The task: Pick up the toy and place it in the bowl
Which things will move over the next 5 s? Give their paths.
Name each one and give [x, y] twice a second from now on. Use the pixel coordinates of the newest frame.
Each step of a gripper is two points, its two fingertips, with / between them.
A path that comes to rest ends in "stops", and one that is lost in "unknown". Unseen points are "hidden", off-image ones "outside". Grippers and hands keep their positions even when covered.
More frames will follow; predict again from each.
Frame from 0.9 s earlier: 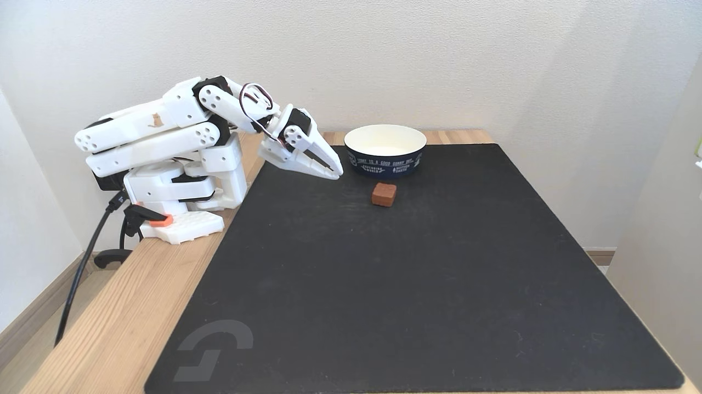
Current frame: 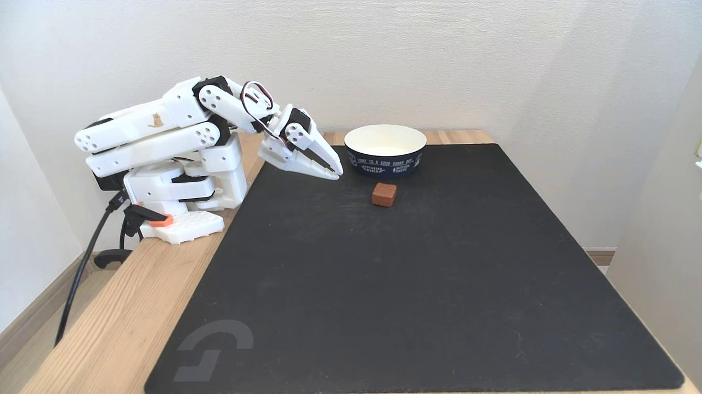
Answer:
small brown block: [384, 195] [384, 195] [384, 195] [384, 195] [384, 195] [385, 188] [388, 152] [391, 117] [389, 138] [388, 152] [388, 152]
white robot gripper: [338, 177]/[342, 172] [338, 177]/[342, 172] [337, 183]/[366, 151] [342, 186]/[383, 180] [355, 192]/[396, 195] [367, 190]/[406, 199] [375, 158]/[406, 158] [382, 125]/[406, 118] [387, 127]/[412, 112] [375, 143]/[396, 128] [352, 162]/[362, 153]

